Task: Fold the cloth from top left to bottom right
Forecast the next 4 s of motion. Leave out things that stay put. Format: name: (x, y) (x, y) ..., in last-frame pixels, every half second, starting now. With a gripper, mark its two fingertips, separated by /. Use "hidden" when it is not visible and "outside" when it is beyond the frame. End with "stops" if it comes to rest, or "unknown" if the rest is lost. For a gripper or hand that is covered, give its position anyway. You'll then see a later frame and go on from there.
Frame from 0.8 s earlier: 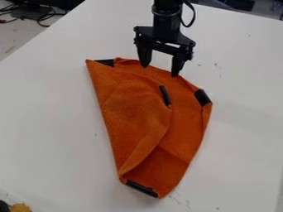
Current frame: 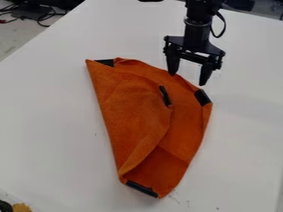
orange cloth: (150, 119) (150, 119) (150, 119) (153, 118) (152, 118) (145, 119) (134, 120) (127, 120) (120, 120)
black robot gripper: (172, 76)/(202, 85) (193, 94)/(226, 103) (197, 104)/(229, 111) (200, 102)/(218, 106) (197, 97)/(205, 99) (173, 89)/(181, 91) (127, 87)/(139, 89) (109, 82)/(129, 85) (90, 78)/(120, 82)

